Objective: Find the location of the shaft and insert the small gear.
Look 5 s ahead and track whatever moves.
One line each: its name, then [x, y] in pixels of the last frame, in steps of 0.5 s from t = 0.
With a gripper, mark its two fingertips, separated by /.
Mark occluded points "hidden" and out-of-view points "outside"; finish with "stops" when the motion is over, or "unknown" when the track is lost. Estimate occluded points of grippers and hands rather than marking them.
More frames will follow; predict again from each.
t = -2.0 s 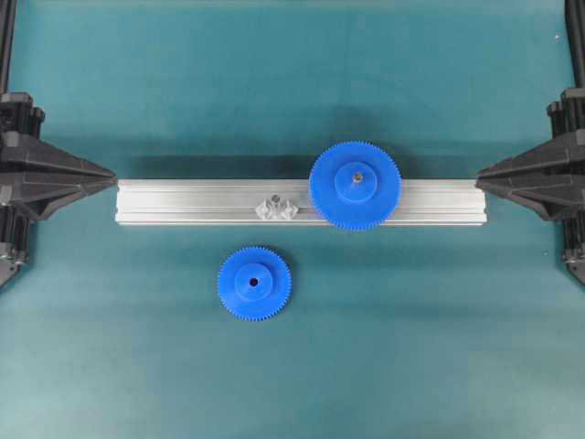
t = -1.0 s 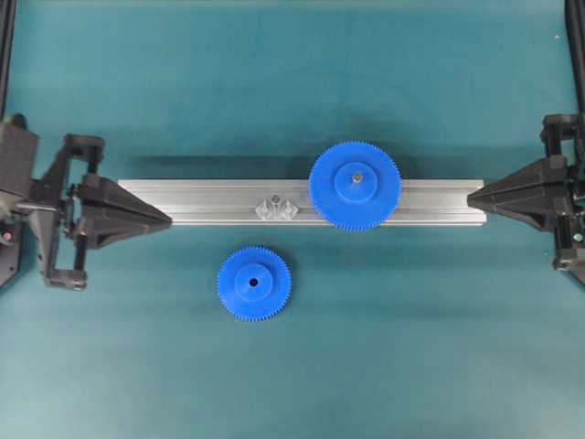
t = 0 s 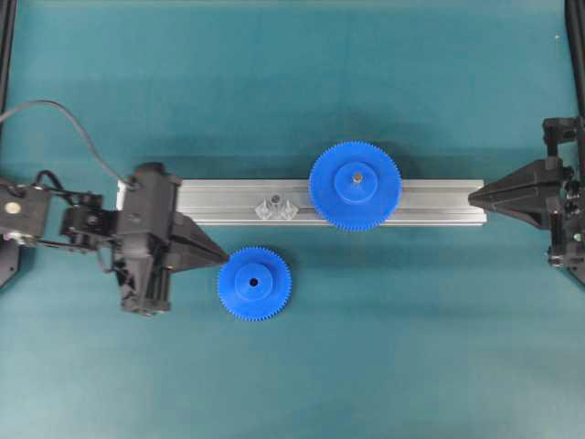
left gripper: [229, 256]/[229, 261] [247, 265]/[247, 270] [255, 270]/[255, 275] [257, 273]/[257, 281] [257, 267]/[255, 293] [256, 263]/[254, 298] [256, 259]/[253, 304] stops

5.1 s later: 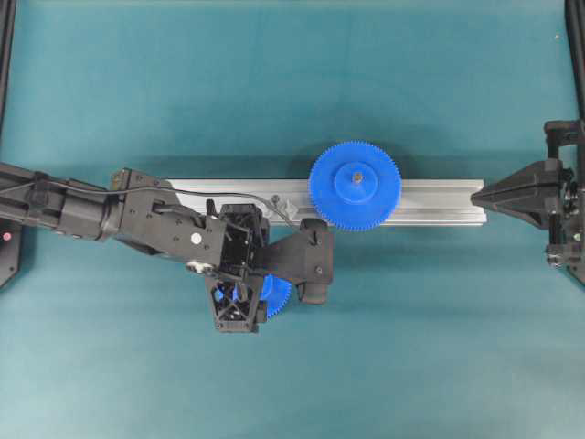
small blue gear: [254, 284] [254, 284] [255, 284] [256, 283] [259, 280] [261, 273] [263, 253] [264, 230] [269, 213] [272, 209] [274, 206]
left gripper: [255, 262]/[254, 305] [255, 264]/[254, 303] [256, 265]/[254, 302] [257, 265]/[255, 300] [260, 262]/[257, 298] [263, 255]/[259, 291] [264, 235]/[261, 271] [266, 212]/[262, 249] [270, 195]/[267, 231] [274, 191]/[270, 227] [276, 187]/[272, 224]

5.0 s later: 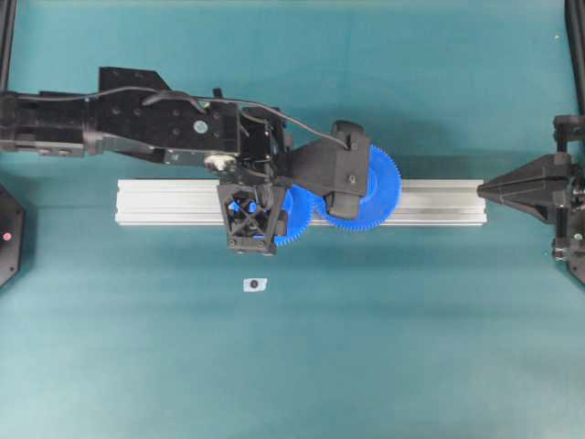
left gripper: [276, 187]/[272, 224] [280, 187]/[276, 224] [279, 185]/[276, 222] [279, 183]/[275, 219] [279, 180]/[275, 217] [279, 179]/[275, 216] [279, 179]/[275, 215] [279, 181]/[276, 218] [280, 181]/[277, 220] [282, 176]/[279, 220] [282, 174]/[279, 221]

